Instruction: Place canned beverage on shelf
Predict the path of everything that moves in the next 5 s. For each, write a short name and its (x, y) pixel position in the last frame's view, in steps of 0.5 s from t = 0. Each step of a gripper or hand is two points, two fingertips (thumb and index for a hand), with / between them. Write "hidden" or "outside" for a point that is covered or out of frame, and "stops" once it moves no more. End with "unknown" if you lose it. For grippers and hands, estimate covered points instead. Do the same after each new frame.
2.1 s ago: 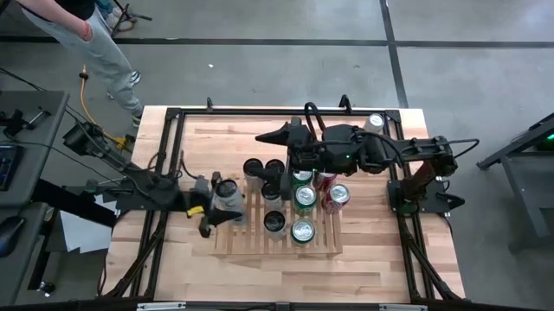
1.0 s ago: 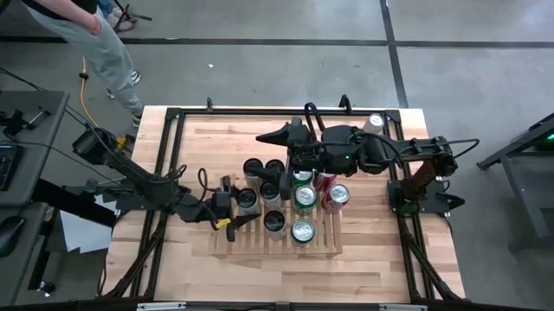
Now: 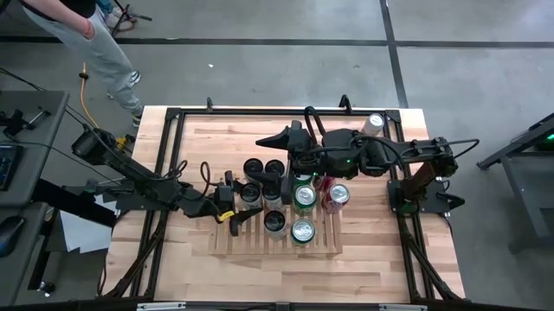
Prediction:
robot's left gripper: (261, 191)/(263, 210) (261, 190)/(264, 210) (255, 187)/(257, 214) (251, 190)/(248, 218) (240, 188)/(235, 216) (227, 175)/(220, 200) (228, 177)/(221, 198) (218, 150)/(219, 166) (220, 154)/(223, 166) (218, 149)/(221, 157) (218, 150)/(221, 156)
robot's right gripper: (249, 173)/(256, 144) (249, 173)/(256, 144) (249, 173)/(256, 144) (249, 173)/(256, 144) (249, 173)/(256, 144) (249, 173)/(256, 144) (255, 139)/(272, 117) (316, 99)/(340, 95) (362, 109)/(385, 114) (368, 113)/(388, 119) (365, 117)/(385, 121)

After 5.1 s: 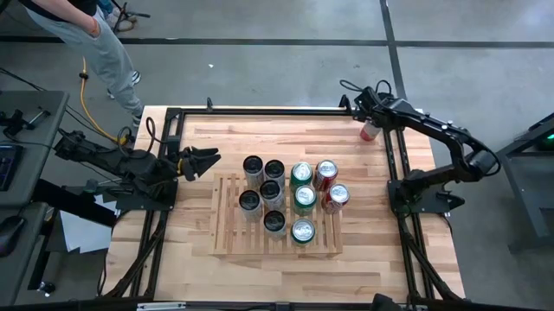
pink and silver can: (371, 128) (371, 128) (361, 123) (313, 104) (241, 146) (231, 148) (234, 155) (243, 156) (238, 168) (230, 177) (228, 180)
human hand: outside outside outside outside outside (92, 73)/(87, 80) outside outside outside (111, 29)/(110, 39) (145, 24)/(145, 35)
robot's left gripper: (218, 150)/(221, 156) (218, 149)/(220, 155) (218, 149)/(220, 155) (214, 140)/(211, 158) (219, 148)/(214, 178) (216, 146)/(213, 177) (218, 147)/(215, 177) (217, 144)/(216, 174) (222, 156)/(217, 186) (229, 168)/(226, 197) (231, 174)/(229, 198)
robot's right gripper: (366, 116)/(386, 120) (363, 123)/(383, 127) (356, 121)/(372, 122) (312, 96)/(326, 90) (242, 147)/(253, 130) (226, 155)/(237, 138) (230, 167)/(242, 147) (241, 160)/(253, 138) (232, 176)/(241, 154) (229, 185)/(236, 163) (227, 189)/(233, 167)

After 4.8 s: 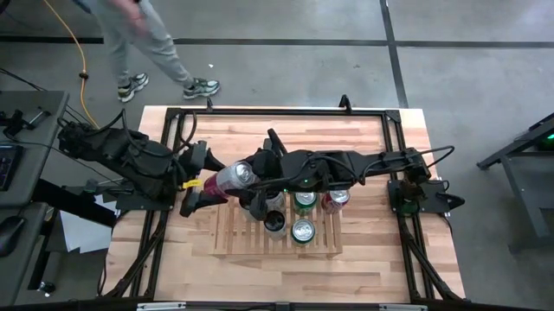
pink and silver can: (229, 181) (227, 180) (181, 165) (180, 192) (198, 198) (216, 203) (224, 205) stops
human hand: (145, 24)/(145, 35) outside outside outside outside (441, 10)/(434, 18) outside outside outside outside outside
robot's left gripper: (231, 172)/(228, 200) (228, 175)/(226, 194) (193, 164)/(184, 182) (194, 196)/(174, 206) (213, 199)/(202, 217) (226, 200)/(219, 219) (231, 201)/(225, 220) (232, 201)/(225, 220) stops
robot's right gripper: (227, 188)/(233, 166) (226, 191)/(232, 166) (231, 180)/(237, 151) (238, 178)/(244, 149) (238, 177)/(244, 149) (235, 181)/(242, 154) stops

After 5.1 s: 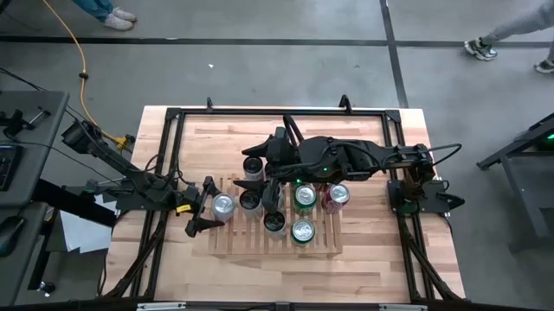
silver can with black top: (251, 206) (251, 206) (259, 213) (259, 213) (259, 213) (259, 213) (259, 215) stops
pink and silver can: (223, 207) (228, 200) (235, 205) (236, 205) (237, 206) (240, 203) (235, 199) (230, 194) (212, 180) (207, 175) (216, 179)
robot's left gripper: (232, 201)/(225, 224) (232, 196)/(226, 220) (233, 196)/(227, 220) (233, 197)/(227, 221) (233, 198)/(226, 222) (232, 195)/(228, 217) (230, 200)/(226, 218) (221, 189)/(217, 208) (197, 168)/(189, 187) (200, 171)/(192, 195) (207, 173)/(201, 198)
robot's right gripper: (235, 181)/(243, 154) (236, 181)/(243, 154) (236, 181)/(243, 155) (236, 182)/(243, 155) (237, 182)/(244, 155) (237, 182)/(244, 155) (237, 182)/(244, 155) (237, 182)/(244, 155) (233, 178)/(241, 152) (236, 182)/(239, 154) (234, 191)/(234, 163)

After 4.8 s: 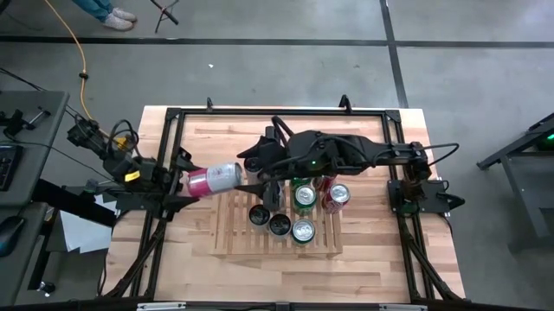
pink and silver can: (215, 180) (218, 179) (224, 180) (230, 180) (233, 181) (229, 181) (225, 193) (224, 204) (220, 189) (225, 189) (221, 187)
robot's left gripper: (205, 173)/(198, 197) (207, 171)/(202, 197) (213, 173)/(209, 200) (208, 163)/(204, 190) (194, 139)/(190, 155) (188, 137)/(177, 144) (201, 168)/(189, 176) (213, 193)/(203, 205) (199, 156)/(188, 178) (189, 132)/(186, 155) (191, 151)/(176, 149)
robot's right gripper: (236, 185)/(238, 157) (232, 192)/(232, 164) (232, 193)/(231, 170) (238, 189)/(237, 165) (248, 197)/(243, 173) (237, 184)/(234, 159) (235, 198)/(231, 174) (238, 220)/(229, 195) (229, 191)/(233, 179) (230, 189)/(234, 171) (237, 192)/(227, 178)

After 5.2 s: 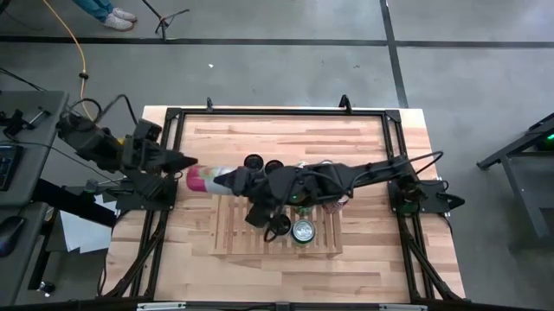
pink and silver can: (215, 180) (210, 181) (206, 181) (206, 178) (206, 176) (206, 173) (205, 172) (200, 165) (186, 146) (173, 120) (192, 136)
robot's left gripper: (198, 162)/(185, 157) (195, 160)/(181, 151) (197, 176)/(190, 164) (202, 181)/(193, 168) (207, 185)/(197, 172) (210, 185)/(201, 175) (209, 183)/(202, 175) (207, 179)/(198, 172) (193, 158)/(181, 154) (180, 116)/(178, 128) (199, 135)/(197, 148)
robot's right gripper: (228, 186)/(217, 180) (224, 194)/(214, 193) (221, 185)/(213, 183) (219, 183)/(211, 179) (219, 178)/(211, 173) (219, 178)/(211, 173) (218, 178)/(211, 173) (221, 179)/(214, 169) (232, 169)/(230, 152) (246, 151)/(259, 123) (233, 136)/(240, 133)

